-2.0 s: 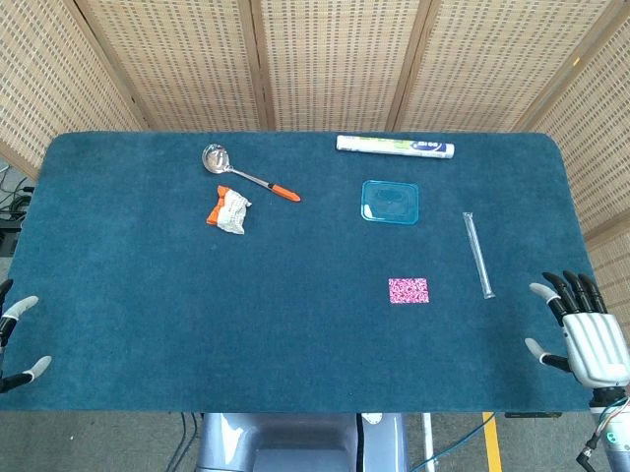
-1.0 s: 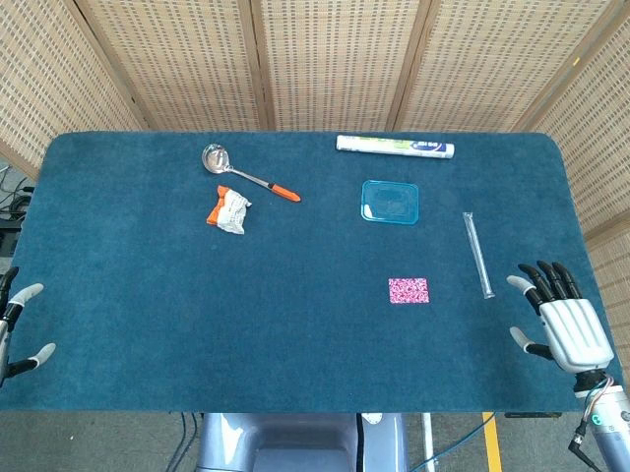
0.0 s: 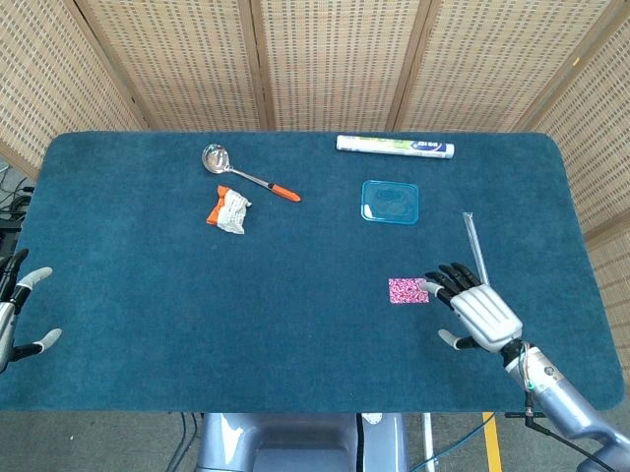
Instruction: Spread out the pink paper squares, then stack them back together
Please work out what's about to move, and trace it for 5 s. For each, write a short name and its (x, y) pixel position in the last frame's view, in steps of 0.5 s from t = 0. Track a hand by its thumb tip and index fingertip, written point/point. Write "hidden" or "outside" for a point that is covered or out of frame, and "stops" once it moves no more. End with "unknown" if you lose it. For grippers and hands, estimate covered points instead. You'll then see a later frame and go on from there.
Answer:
pink patterned paper square: (408, 290) (408, 290) (408, 290) (408, 290) (408, 290) (408, 290) (408, 290) (408, 290) (409, 294) (409, 303) (408, 313)
left robot hand: (60, 330)/(50, 270) (64, 329)/(55, 268) (66, 328)/(58, 267) (70, 329)/(64, 268) (73, 330)/(67, 269) (72, 331)/(67, 271) (70, 332)/(64, 271) stops
right robot hand: (440, 331)/(421, 285) (413, 334)/(387, 278) (412, 334)/(392, 278) (415, 330)/(402, 278) (414, 337)/(407, 288) (415, 344)/(407, 297) (416, 343)/(407, 297) (419, 341)/(409, 296) (421, 346)/(411, 300) (423, 355)/(411, 309) (423, 366)/(410, 320)

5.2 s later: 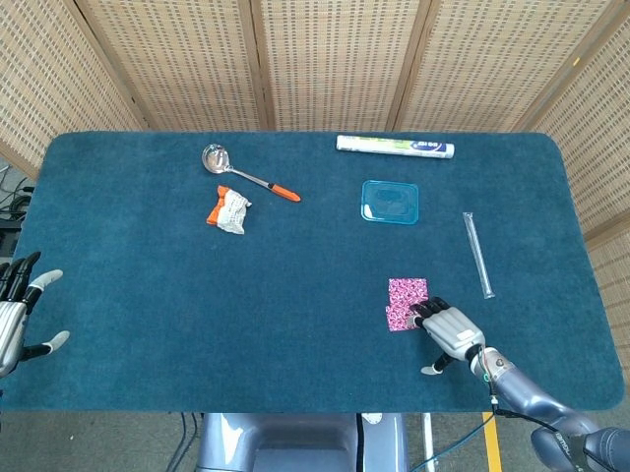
pink patterned paper square: (408, 296) (408, 296) (408, 296) (408, 296) (408, 296) (406, 298) (399, 300) (386, 300) (371, 302) (354, 308) (348, 312)
left robot hand: (68, 333)/(61, 272) (69, 332)/(62, 272) (67, 334)/(60, 273) (66, 334)/(59, 274) (65, 335)/(58, 275) (63, 336)/(55, 276) (60, 337)/(52, 276) (58, 337)/(48, 277) (56, 338)/(46, 278) (53, 339)/(42, 279) (51, 340)/(40, 280)
right robot hand: (422, 371)/(408, 324) (422, 380)/(407, 332) (422, 356)/(407, 310) (425, 345)/(411, 300) (428, 346)/(413, 301) (427, 348)/(412, 304) (420, 350)/(406, 306) (408, 349)/(392, 306) (394, 351)/(377, 309) (381, 356)/(362, 314) (380, 346)/(358, 304)

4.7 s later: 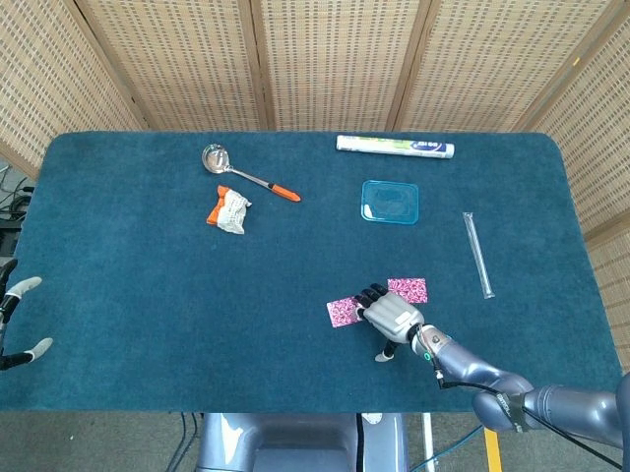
left robot hand: (51, 340)/(40, 279) (51, 340)/(40, 280) (56, 339)/(45, 279) (64, 336)/(56, 276) (67, 335)/(62, 277) (63, 337)/(57, 278) (58, 338)/(51, 279) (58, 339)/(51, 280) (57, 339)/(50, 280) stops
right robot hand: (376, 359)/(357, 317) (383, 337)/(359, 296) (398, 316)/(376, 278) (416, 300)/(405, 268) (418, 301)/(408, 271) (418, 304)/(409, 275) (417, 304)/(409, 276) (418, 304)/(411, 276) (419, 304)/(411, 276) (416, 301)/(408, 273) (411, 298)/(402, 270)

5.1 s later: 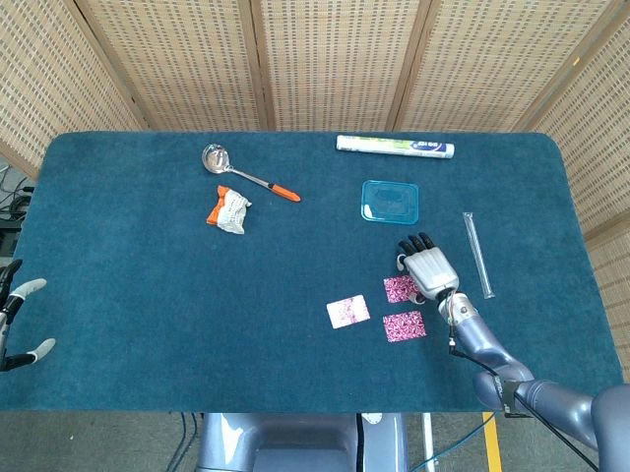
right robot hand: (411, 297)/(401, 269) (419, 300)/(411, 271) (419, 300)/(411, 272) (418, 300)/(409, 273) (418, 300)/(408, 273) (417, 300)/(408, 273) (417, 300)/(407, 273) (416, 299)/(407, 273) (415, 299)/(406, 273) (416, 300)/(408, 273) (422, 310)/(413, 282)

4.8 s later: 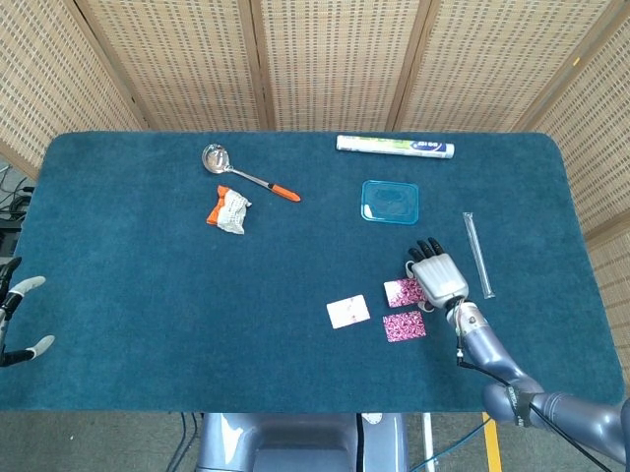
pink patterned paper square: (405, 292) (412, 307) (413, 320) (407, 325) stops
right robot hand: (419, 303)/(411, 276) (427, 319)/(418, 292) (428, 333)/(419, 304) (422, 338)/(412, 309) (421, 338)/(409, 307) (416, 338)/(399, 303) (395, 333)/(376, 297) (379, 327)/(360, 292) (376, 325)/(357, 291) (373, 324)/(353, 290) (366, 321)/(347, 288)

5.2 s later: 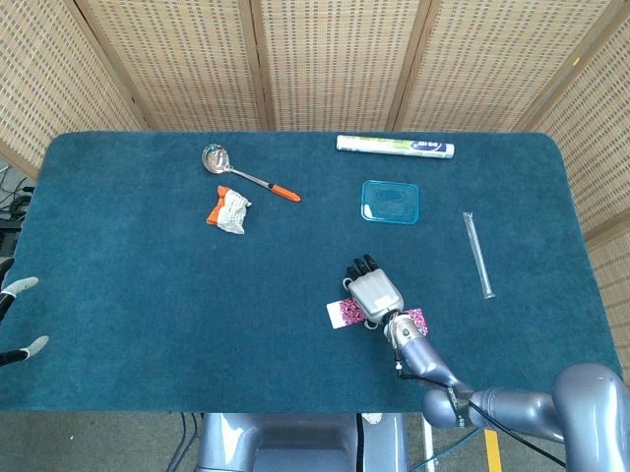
left robot hand: (47, 338)/(37, 279) (44, 338)/(34, 279) (45, 338)/(34, 279) (44, 339)/(33, 281) (41, 339)/(29, 281) (40, 339)/(29, 281) (40, 339)/(29, 281) (38, 339)/(26, 281) (36, 339)/(24, 281) stops
right robot hand: (365, 323)/(346, 289) (363, 319)/(345, 284) (359, 316)/(342, 282) (357, 324)/(339, 293) (354, 323)/(335, 293) stops

